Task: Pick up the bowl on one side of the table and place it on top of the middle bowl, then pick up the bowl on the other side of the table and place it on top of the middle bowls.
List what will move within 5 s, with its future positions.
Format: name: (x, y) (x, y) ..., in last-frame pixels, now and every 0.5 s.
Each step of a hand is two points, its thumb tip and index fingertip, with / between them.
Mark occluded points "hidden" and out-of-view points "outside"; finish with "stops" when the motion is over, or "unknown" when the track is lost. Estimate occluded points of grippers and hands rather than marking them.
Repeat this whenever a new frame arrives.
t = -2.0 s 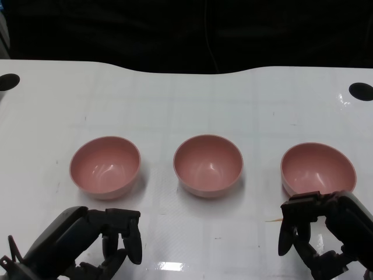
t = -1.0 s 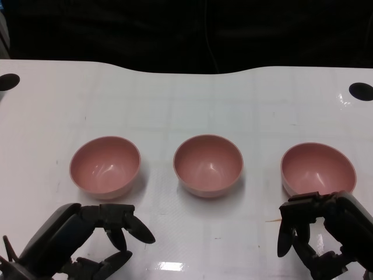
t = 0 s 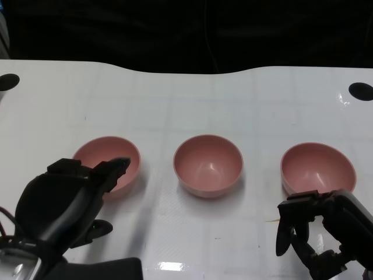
pink bowl: (105, 168) (105, 168) (114, 167) (142, 162) (177, 150) (212, 151) (216, 154) (221, 160) stops
pink bowl: (208, 166) (208, 166) (208, 166) (212, 167) (222, 167) stops
left robot hand: (111, 228)/(129, 160) (113, 213)/(124, 173) (113, 203)/(122, 178) (124, 189)/(134, 173) (142, 174)/(154, 168) (169, 166)/(183, 158) (181, 166)/(194, 158) (188, 174)/(201, 164) (183, 192)/(208, 141) (165, 202)/(186, 126) (150, 226)/(168, 170)

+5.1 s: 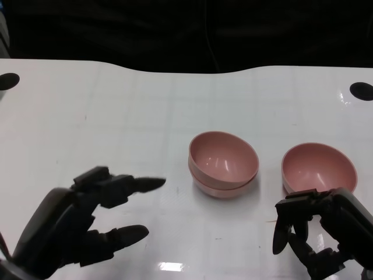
pink bowl: (318, 176) (318, 176) (318, 176) (318, 176) (318, 176) (314, 159) (304, 140) (270, 127) (232, 135) (217, 149) (226, 156)
left robot hand: (147, 231)/(165, 181) (131, 231)/(152, 229) (126, 237)/(148, 252) (130, 235)/(151, 250) (134, 235)/(154, 248) (135, 235)/(155, 248) (136, 235)/(156, 249) (135, 236)/(155, 250) (135, 236)/(155, 250) (135, 238)/(155, 251) (134, 240)/(154, 253)
right robot hand: (290, 235)/(276, 254) (289, 223)/(269, 205) (298, 215)/(287, 154) (306, 218)/(290, 163) (314, 210)/(291, 175) (305, 196)/(290, 168) (292, 180)/(285, 160) (265, 169)/(260, 151) (235, 175)/(228, 154) (222, 183)/(207, 161) (224, 177)/(199, 153)

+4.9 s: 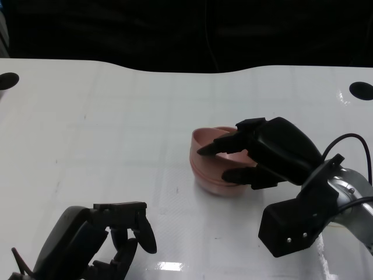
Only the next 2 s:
right robot hand: (223, 176)/(198, 152) (228, 180)/(202, 155) (251, 202)/(227, 164) (268, 220)/(245, 188) (273, 227)/(251, 215)

